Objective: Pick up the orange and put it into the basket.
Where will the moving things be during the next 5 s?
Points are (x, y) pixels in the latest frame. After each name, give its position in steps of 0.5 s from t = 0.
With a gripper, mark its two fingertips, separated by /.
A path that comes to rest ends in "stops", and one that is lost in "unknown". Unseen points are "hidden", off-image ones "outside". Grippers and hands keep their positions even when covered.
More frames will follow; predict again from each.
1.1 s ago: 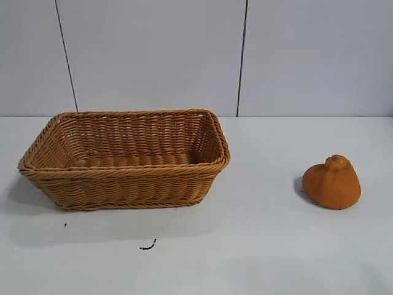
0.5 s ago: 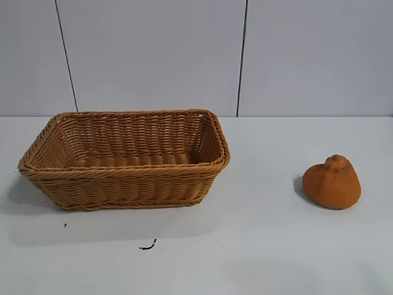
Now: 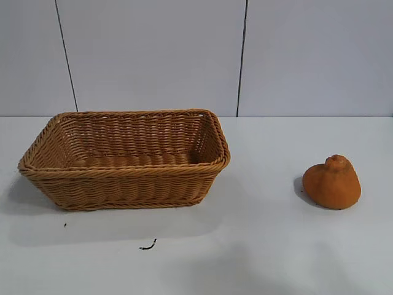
orange with a knobby top: (332, 183) (332, 183) (332, 183) (332, 183) (337, 167) (337, 103) (290, 38) (201, 56) (134, 113) (137, 142) (139, 160)
black robot gripper: outside outside (317, 122)/(376, 131) (311, 174)/(363, 179) (322, 169)/(362, 163) (328, 106)/(361, 90) (281, 41)/(313, 23) (194, 60)/(223, 43) (129, 118)/(152, 103) (116, 116)/(163, 107) (146, 105)/(205, 101)

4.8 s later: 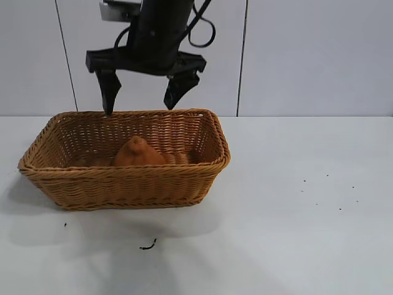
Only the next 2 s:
black robot gripper: (109, 116)/(170, 109) (202, 88)/(259, 87) (295, 61)/(349, 65) outside outside

